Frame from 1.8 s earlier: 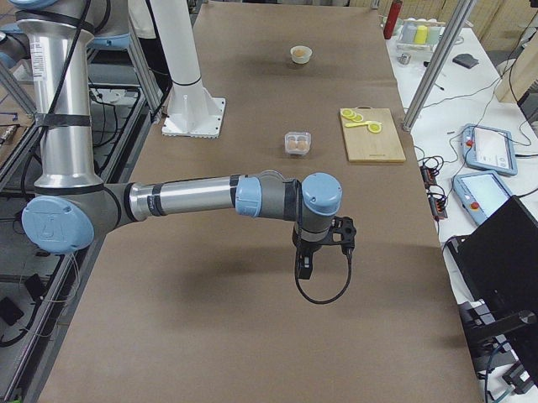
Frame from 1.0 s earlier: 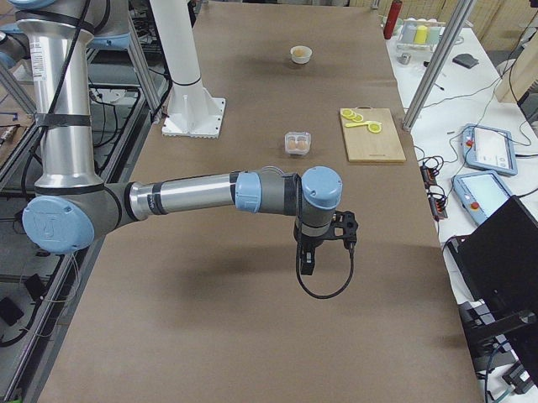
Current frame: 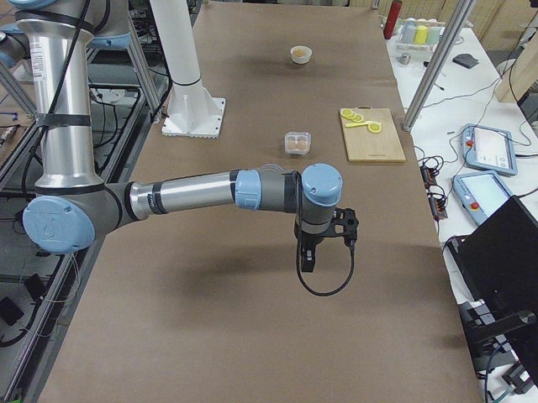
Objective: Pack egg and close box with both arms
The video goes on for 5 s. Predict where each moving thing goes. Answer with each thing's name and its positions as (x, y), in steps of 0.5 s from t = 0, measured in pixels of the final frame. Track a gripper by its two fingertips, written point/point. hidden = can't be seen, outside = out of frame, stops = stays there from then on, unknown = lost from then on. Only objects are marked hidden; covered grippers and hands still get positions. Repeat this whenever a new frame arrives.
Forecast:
robot's left gripper: outside outside outside outside outside outside/(320, 6) (322, 19)/(321, 26) (317, 33)/(317, 41) (308, 40)/(309, 49) (305, 46)/(305, 55) (303, 48)/(303, 57)
robot's right gripper: (305, 238)/(306, 268) (306, 237)/(306, 266) (306, 236)/(306, 266) (306, 236)/(307, 266) (306, 236)/(307, 266) (306, 236)/(306, 266) (308, 229)/(308, 259) (310, 223)/(308, 252) (310, 219)/(308, 248) stops

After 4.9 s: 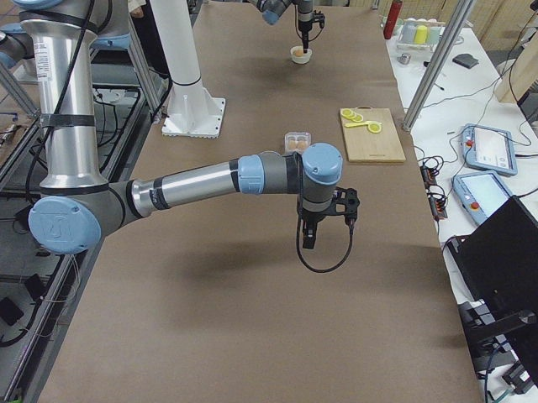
robot's left gripper: (303, 47)/(304, 56) (302, 50)/(302, 58) (300, 50)/(300, 58) (298, 51)/(299, 60) (298, 52)/(298, 60) (297, 52)/(298, 61) (296, 53)/(297, 62) stops

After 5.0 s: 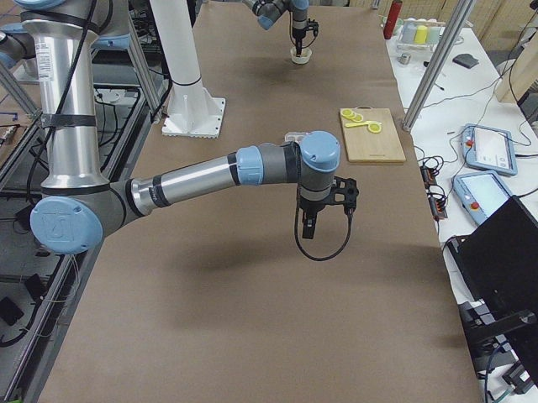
brown egg: (301, 53) (310, 52) (320, 52) (321, 66) (313, 96) (311, 112) (308, 124) (303, 131) (300, 136) (301, 139) hidden
robot's left gripper: (297, 56)/(297, 62) (301, 44)/(302, 49) (315, 46)/(317, 50) (318, 73)/(320, 76) (312, 101)/(313, 103) (307, 120)/(308, 122) (306, 131)/(307, 133) (300, 135)/(300, 137) (298, 132)/(299, 135) (307, 122)/(309, 125) (318, 94)/(321, 101)
robot's right gripper: (310, 207)/(308, 235) (310, 207)/(308, 235) (310, 206)/(307, 235) (309, 207)/(307, 235) (309, 207)/(307, 235) (309, 205)/(307, 233) (309, 204)/(306, 232) (309, 204)/(306, 232) (309, 204)/(306, 232) (310, 199)/(308, 227) (315, 176)/(313, 203)

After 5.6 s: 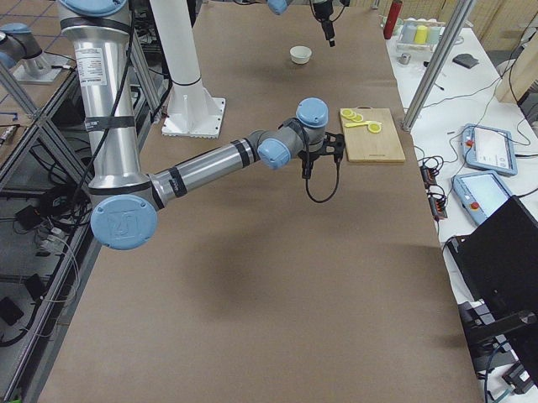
robot's left gripper: (327, 45)/(331, 51) (334, 25)/(338, 31) (336, 21)/(339, 27) (336, 21)/(340, 26) (336, 20)/(340, 26) (335, 19)/(338, 25) (331, 17)/(333, 24) (332, 2)/(331, 12) outside outside outside/(306, 1)
robot's right gripper: (309, 162)/(308, 179) (301, 166)/(301, 167) (294, 160)/(294, 160) (296, 146)/(296, 146) (304, 130)/(304, 130) (307, 119)/(307, 119) (323, 107)/(321, 118) (339, 140)/(341, 161) (330, 195)/(340, 218) (308, 230)/(314, 258) (292, 247)/(295, 276)

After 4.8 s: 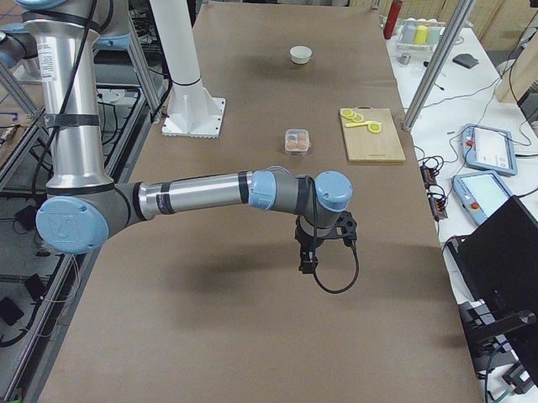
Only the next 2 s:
robot's right gripper: (298, 241)/(302, 270) (292, 248)/(294, 278) (299, 246)/(301, 276) stops

